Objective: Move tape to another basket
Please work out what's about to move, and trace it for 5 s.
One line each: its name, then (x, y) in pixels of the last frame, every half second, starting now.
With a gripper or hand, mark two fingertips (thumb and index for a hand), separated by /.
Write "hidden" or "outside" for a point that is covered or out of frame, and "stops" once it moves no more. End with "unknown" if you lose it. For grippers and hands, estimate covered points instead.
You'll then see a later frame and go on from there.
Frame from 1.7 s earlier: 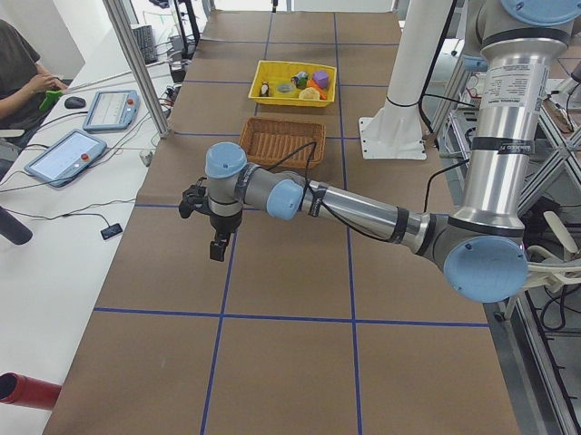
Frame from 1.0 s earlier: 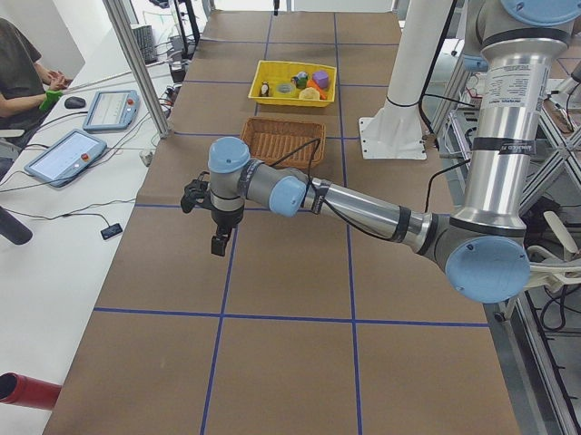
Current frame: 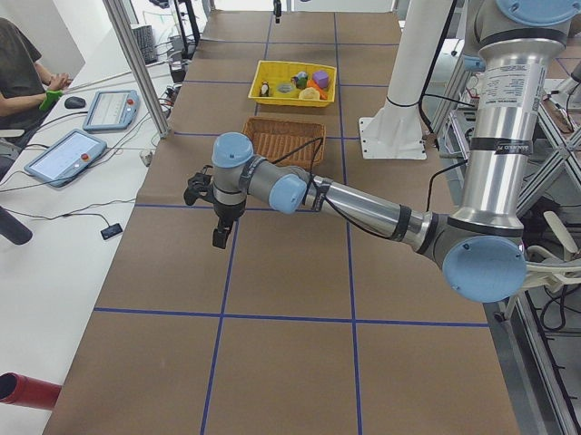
yellow tape roll: (285, 90) (285, 90) (285, 90) (285, 90) (285, 90) (284, 88) (281, 84) (278, 80) (278, 76) (283, 73) (287, 69)
hand on the left: (60, 79)/(70, 82) (60, 80)/(70, 83) (60, 81)/(70, 84) (60, 82)/(69, 85) (58, 90)/(63, 94) (57, 92)/(61, 98) (55, 86)/(63, 93) (54, 79)/(64, 88) stops
robot's left gripper: (222, 246)/(234, 221) (225, 249)/(236, 224) (228, 252)/(239, 226) (229, 254)/(239, 228) (231, 256)/(241, 230) (231, 256)/(241, 230) (231, 256)/(241, 230) (230, 251)/(239, 225) (236, 213)/(240, 187) (253, 154)/(252, 128) (278, 112)/(274, 86)
robot's right gripper: (280, 27)/(278, 19) (280, 30)/(278, 23) (278, 46)/(277, 40) (283, 72)/(282, 66) (291, 88)/(288, 81) (291, 93)/(289, 87) (287, 90)/(287, 88) (282, 80)/(282, 79) (279, 77)/(279, 76) (286, 78)/(287, 79) (290, 76)/(291, 78)

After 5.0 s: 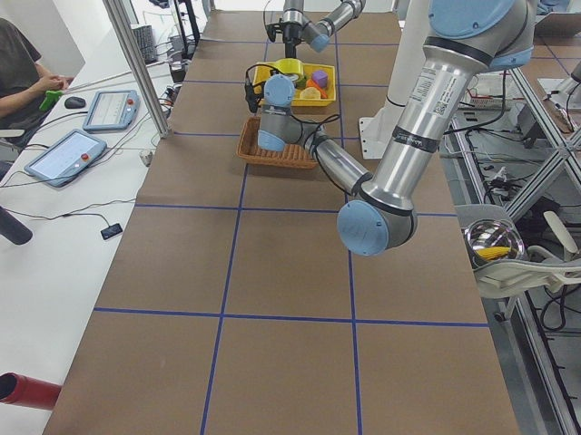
yellow tape roll: (288, 69) (290, 70) (292, 71) (296, 73) (300, 74) (303, 76) (299, 83) (290, 96) (288, 112) (286, 128) (286, 139)
robot's left gripper: (279, 110)/(275, 84) (290, 93)/(284, 68) (301, 81)/(295, 58) (303, 77)/(298, 54) (304, 77)/(300, 58) (303, 71)/(301, 65) (298, 77)/(297, 71) (286, 97)/(284, 92) (282, 120)/(281, 115) (283, 128)/(282, 124) (284, 131)/(283, 127)
robot's right gripper: (290, 76)/(291, 78) (290, 78)/(292, 81) (295, 82)/(297, 85) (304, 86)/(306, 90) (307, 87)/(309, 91) (306, 85)/(309, 90) (296, 66)/(305, 83) (287, 54)/(291, 68) (277, 50)/(276, 58) (271, 41)/(270, 42) (273, 38)/(270, 34)

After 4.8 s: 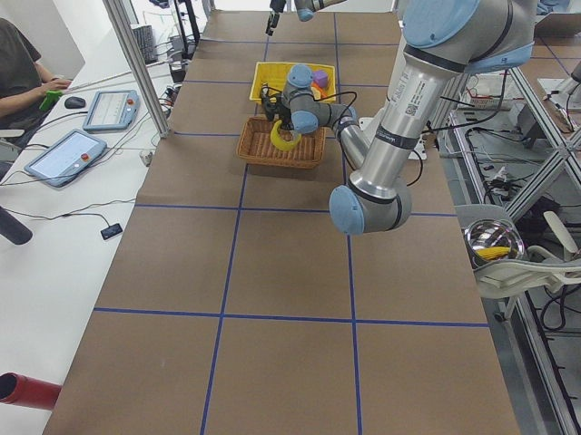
hand on the left: (60, 82)/(71, 84) (60, 82)/(71, 84) (60, 82)/(71, 84) (60, 82)/(71, 84) (60, 82)/(71, 84) (59, 82)/(70, 85) (58, 86)/(66, 89) (56, 90)/(62, 94) stops
robot's left gripper: (283, 128)/(282, 124) (284, 134)/(283, 130) (284, 137)/(282, 133) (285, 142)/(283, 138) (289, 142)/(282, 129) (285, 129)/(281, 111) (253, 170)/(262, 152) (218, 235)/(235, 215) (214, 278)/(231, 253) (223, 285)/(235, 257) (222, 280)/(234, 252)
robot's right gripper: (272, 39)/(270, 38) (274, 37)/(271, 33) (276, 38)/(273, 33) (278, 38)/(275, 34) (278, 38)/(275, 34) (277, 38)/(275, 34) (275, 37)/(274, 32) (273, 34)/(270, 27) (278, 26)/(273, 19) (282, 21)/(277, 14) (284, 20)/(279, 13)

